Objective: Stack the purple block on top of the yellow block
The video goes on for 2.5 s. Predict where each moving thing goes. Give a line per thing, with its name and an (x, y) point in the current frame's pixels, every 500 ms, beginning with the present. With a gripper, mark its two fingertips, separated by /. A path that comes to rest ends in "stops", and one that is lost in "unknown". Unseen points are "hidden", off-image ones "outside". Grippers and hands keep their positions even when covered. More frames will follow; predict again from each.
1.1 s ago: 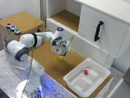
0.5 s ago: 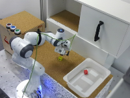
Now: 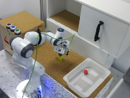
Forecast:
purple block: (60, 55) (60, 55) (60, 56) stops
gripper: (63, 51)/(61, 51) (63, 52)/(61, 52) (63, 53)/(61, 52) (63, 54)/(60, 53) (65, 54)/(59, 52) (66, 52)/(60, 50)

